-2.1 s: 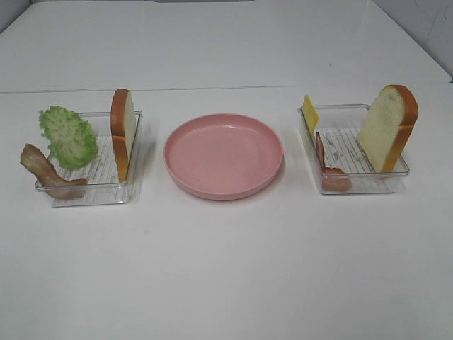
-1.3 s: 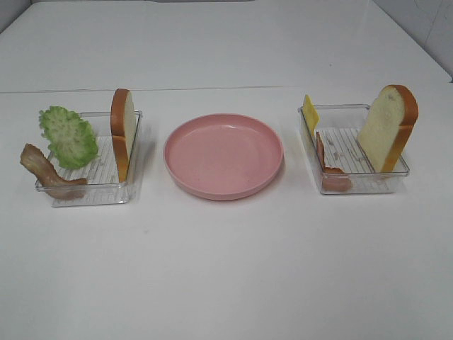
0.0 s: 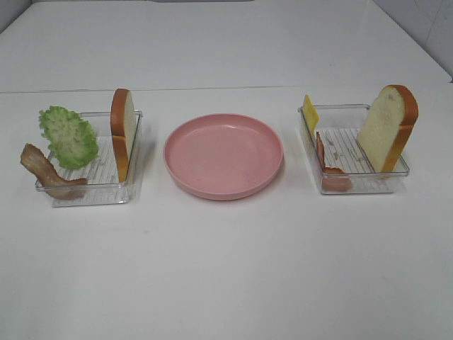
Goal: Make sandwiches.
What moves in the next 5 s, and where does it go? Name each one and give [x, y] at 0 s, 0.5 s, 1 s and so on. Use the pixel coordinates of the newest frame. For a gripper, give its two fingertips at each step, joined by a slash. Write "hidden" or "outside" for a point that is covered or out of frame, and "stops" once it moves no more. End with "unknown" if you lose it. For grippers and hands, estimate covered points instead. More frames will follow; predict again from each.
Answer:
white bread slice: [123, 135] [123, 135] [123, 135] [123, 135] [123, 135] [132, 125] [150, 106] [168, 86] [206, 97] [234, 126] [230, 141]
left gripper: outside outside [0, 30]/[7, 28] [35, 63]/[95, 60] [80, 99]/[139, 98] [101, 115]/[149, 115] [125, 90]/[160, 90] [150, 65]/[170, 66] [187, 78]/[202, 77] [208, 111]/[233, 103] [199, 130]/[241, 111]

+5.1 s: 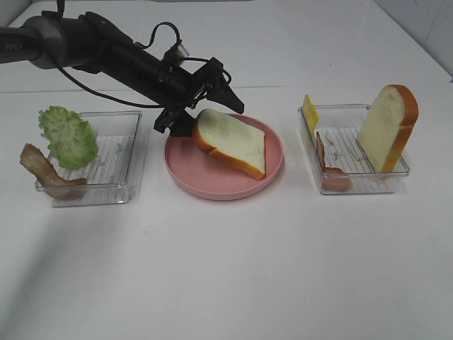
white bread slice: [229, 143] [224, 149] [221, 153] stops
green lettuce leaf: [69, 137] [69, 137] [69, 137] [69, 137] [69, 137] [69, 137] [70, 138] [73, 137] [94, 95] [147, 69] [224, 91]
left gripper: [197, 132]/[242, 112] [181, 103]/[228, 94] [152, 68]/[202, 65] [84, 49]/[136, 43] [23, 72]/[77, 66] [25, 112]/[75, 109] [41, 130]/[78, 129] [58, 122]/[69, 125] [82, 82]/[90, 84] [136, 57]/[144, 58] [214, 80]/[222, 80]

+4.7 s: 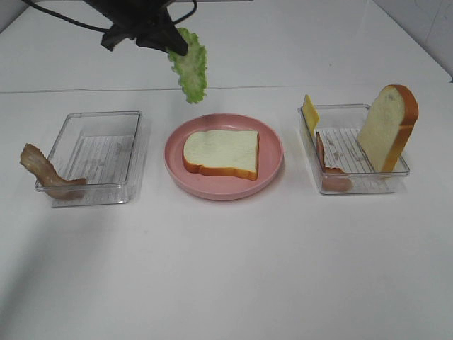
green lettuce leaf: [189, 65] [255, 113] [240, 136] [228, 146] stops
brown bacon strip: [50, 175] [50, 175] [50, 175] [50, 175] [50, 175] [50, 175] [50, 175] [50, 175] [53, 177] [60, 174] [113, 115]
left gripper: [178, 53]/[185, 55] [245, 103]/[253, 102] [224, 123]/[237, 121] [184, 113]/[220, 112] [133, 77]/[180, 76] [30, 70]/[87, 64] [3, 123]/[51, 119] [15, 160]/[57, 156] [38, 161]/[58, 161] [52, 154]/[60, 156] [105, 95]/[113, 96]

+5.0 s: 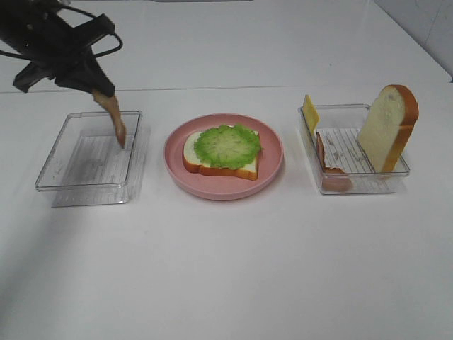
brown bacon strip: [113, 115] [205, 89] [246, 115] [235, 127] [222, 135] [217, 141] stops
left gripper: [105, 95]/[113, 96] [198, 72]/[205, 70] [234, 104]/[241, 101] [214, 124]/[229, 119] [196, 117]/[225, 100] [150, 84]/[199, 66] [50, 26]/[118, 18] outside outside outside outside

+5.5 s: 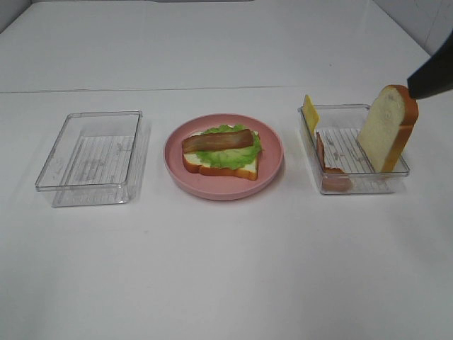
reddish bacon strip: [328, 168] [328, 168] [328, 168] [329, 168] [330, 169] [301, 115] [202, 101] [187, 112] [201, 124] [220, 146] [222, 147]
right gripper: [410, 94]/[452, 108] [351, 106]/[396, 117] [304, 131]/[340, 138] [310, 146]/[328, 149] [317, 147]/[323, 147] [304, 89]/[310, 90] [207, 66]/[213, 68] [182, 79]/[189, 82] [213, 105]/[220, 107] [213, 113]/[251, 130] [260, 84]/[308, 88]

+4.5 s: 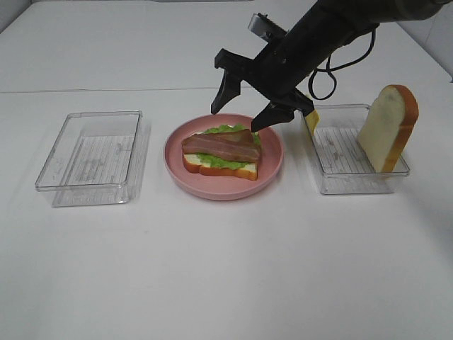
yellow cheese slice: [310, 115] [310, 115] [310, 115] [310, 115] [310, 113] [311, 104] [255, 89] [200, 113] [206, 134] [212, 139] [217, 144]
right gripper: [213, 113]/[253, 131] [263, 82]/[312, 85] [291, 91]/[335, 87] [296, 107]/[328, 108] [300, 112]/[320, 111] [309, 93]/[315, 91] [255, 77]/[262, 75] [201, 102]/[208, 101] [219, 121]/[229, 119] [247, 100]/[270, 100] [274, 79]/[311, 80]

